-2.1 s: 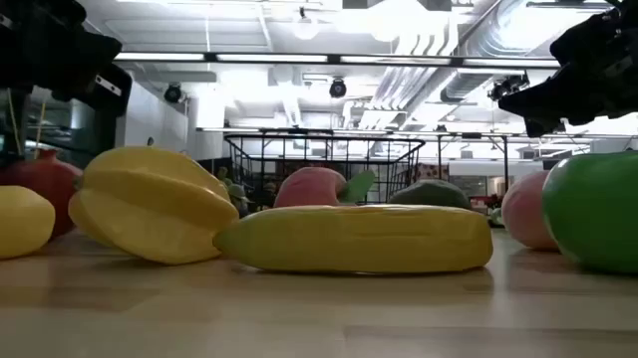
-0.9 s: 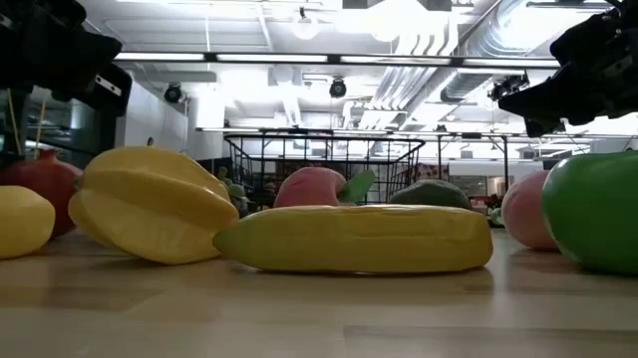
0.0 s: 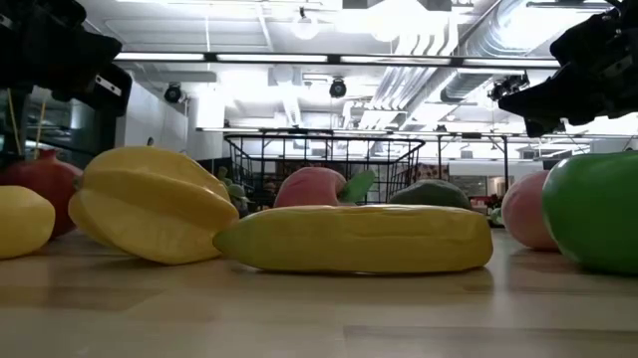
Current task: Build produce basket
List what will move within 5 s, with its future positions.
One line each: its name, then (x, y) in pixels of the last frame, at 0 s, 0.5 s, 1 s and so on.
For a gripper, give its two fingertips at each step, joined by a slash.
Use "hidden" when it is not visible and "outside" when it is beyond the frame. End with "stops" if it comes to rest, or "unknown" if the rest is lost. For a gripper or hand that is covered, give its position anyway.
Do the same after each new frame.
robot's right gripper: (499, 105)/(499, 105) (500, 106)/(500, 106) (499, 105)/(499, 105) (500, 105)/(500, 105) (500, 105)/(500, 105) (500, 105)/(500, 105) (500, 106)/(500, 106) (500, 105)/(500, 105) (497, 101)/(497, 101) (500, 22)/(498, 26) outside/(501, 6)

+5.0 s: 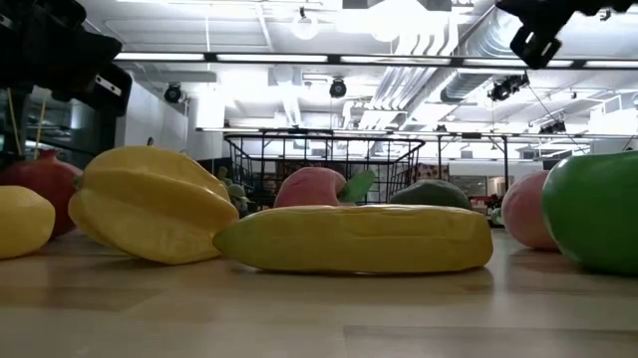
green mango: (620, 213) (620, 213) (620, 213) (620, 213) (620, 213) (620, 213) (621, 212) (627, 206) (618, 198) (567, 204) (585, 204)
robot's right gripper: outside/(501, 6) outside/(592, 33) outside/(618, 72) outside/(613, 129) (625, 130)/(610, 133) (633, 159)/(617, 160) outside/(630, 161) outside outside (572, 25)/(565, 35) (571, 37)/(544, 98)

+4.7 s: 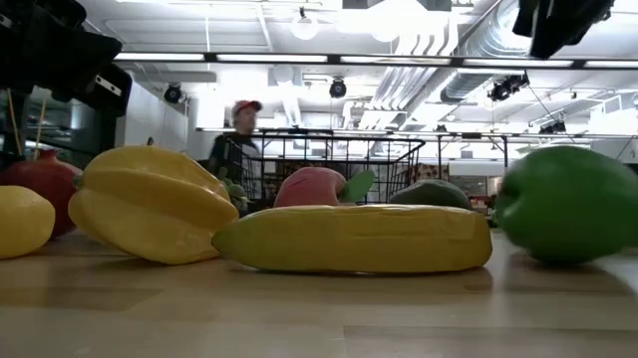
green mango: (568, 205) (596, 204) (589, 205) (585, 206) (583, 207) (597, 155) (469, 93) (418, 72) (394, 62) (374, 54) (372, 58)
robot's left gripper: (117, 45)/(116, 45) (117, 45)/(117, 45) (117, 45)/(116, 45) (117, 45)/(116, 45) (117, 45)/(116, 45) (117, 45)/(116, 45) (117, 45)/(116, 45) (117, 45)/(117, 45) (117, 45)/(116, 45) (117, 45)/(116, 45) (118, 32)/(118, 32)
robot's right gripper: (552, 30)/(536, 63) (598, 44)/(554, 106) (582, 107)/(547, 139) (598, 181)/(552, 181) (581, 192)/(544, 186) (616, 143)/(558, 159) (471, 33)/(440, 79) (401, 11)/(393, 42) (389, 21)/(384, 48) (387, 31)/(382, 56) (382, 39)/(379, 61)

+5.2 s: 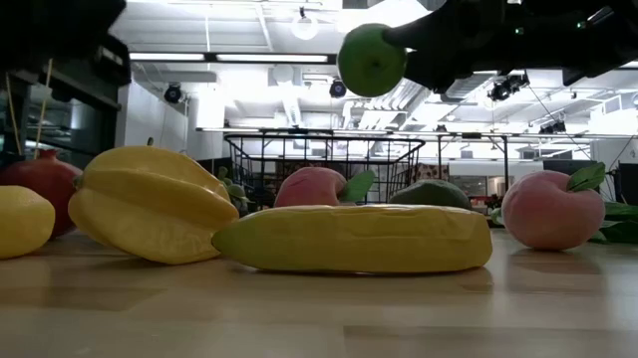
green mango: (372, 60) (372, 58) (361, 61) (358, 89) (359, 132) (351, 153) (352, 169) (353, 185) (353, 191) (357, 192) (366, 195)
robot's left gripper: outside (166, 34)/(166, 34) (193, 8)/(193, 8) outside stops
robot's right gripper: (383, 37)/(379, 61) (383, 35)/(379, 60) (382, 30)/(379, 55) (345, 83)/(359, 90) (353, 116)/(358, 120) (334, 149)/(358, 158) (334, 181)/(362, 182) (334, 181)/(365, 180) (333, 181)/(365, 181) (333, 181)/(367, 180) (340, 152)/(373, 149)

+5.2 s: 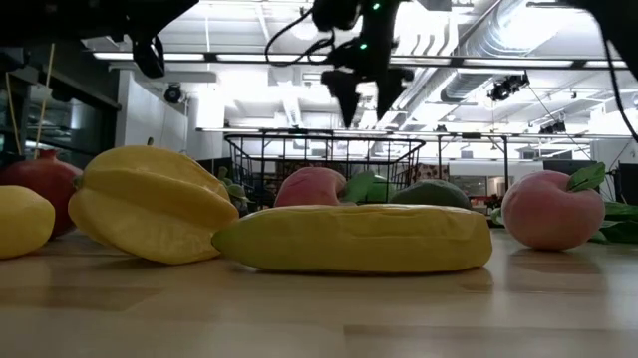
robot's right gripper: (350, 127)/(380, 120) (374, 80)/(397, 93) (407, 58)/(419, 87) (407, 59)/(416, 87) (495, 64)/(490, 105) outside outside outside outside outside outside

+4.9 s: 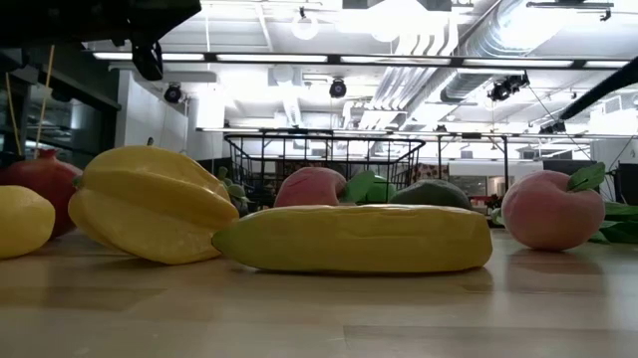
bunch of dark grapes: hidden hidden hidden (599, 71) (436, 38) (370, 12) (354, 37) (357, 61) (357, 83) (353, 115) (350, 133)
robot's right gripper: outside outside outside outside outside outside outside (371, 25)/(371, 25) (375, 33)/(375, 33) (366, 43)/(366, 43) (363, 127)/(363, 127)

